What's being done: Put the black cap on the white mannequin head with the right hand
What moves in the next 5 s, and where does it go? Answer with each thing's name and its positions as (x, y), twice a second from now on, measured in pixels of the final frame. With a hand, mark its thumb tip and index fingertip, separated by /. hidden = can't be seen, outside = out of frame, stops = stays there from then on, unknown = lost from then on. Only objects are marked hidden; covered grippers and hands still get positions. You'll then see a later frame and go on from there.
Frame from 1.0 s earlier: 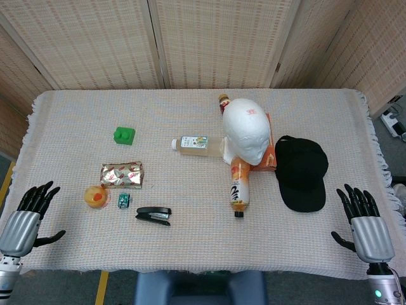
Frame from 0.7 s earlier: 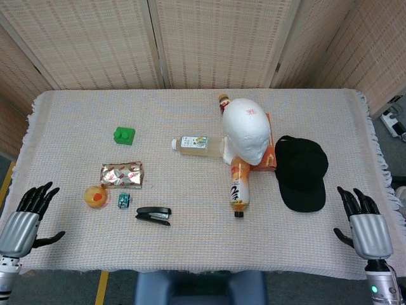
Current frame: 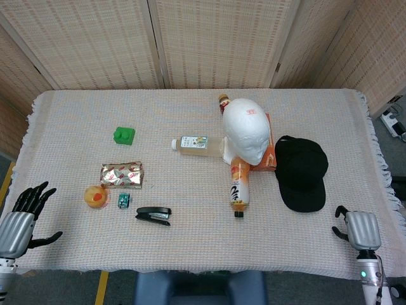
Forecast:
black baseball cap: (301, 173) (301, 173) (301, 172) (300, 164) (300, 158) (303, 148) (317, 140) (306, 125) (277, 103) (255, 113) (249, 130)
left robot hand: (62, 232)/(56, 189) (63, 233)/(56, 189) (61, 230)/(53, 186) (57, 226)/(46, 182) (54, 225)/(40, 181) (51, 224)/(36, 181) (49, 224)/(33, 181) (50, 224)/(34, 180) (50, 223)/(35, 180) (50, 225)/(37, 182) (52, 227)/(38, 184)
right robot hand: (332, 227)/(336, 216) (315, 216)/(322, 198) (310, 209)/(317, 192) (304, 200)/(316, 183) (306, 191)/(315, 176) (313, 179)/(318, 169) (328, 166)/(337, 152) (319, 146)/(330, 126) (288, 126)/(300, 106) (261, 137)/(271, 126) (258, 164)/(265, 146)

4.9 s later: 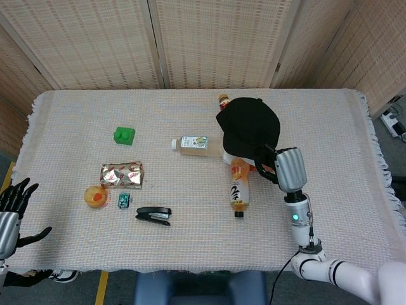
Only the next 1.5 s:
left robot hand: (51, 227)/(38, 184) (52, 227)/(39, 184) (56, 231)/(46, 187) (58, 233)/(51, 189)
right robot hand: (256, 159)/(263, 146) (265, 183)/(272, 145) (309, 212)/(317, 169) (335, 229)/(344, 184)

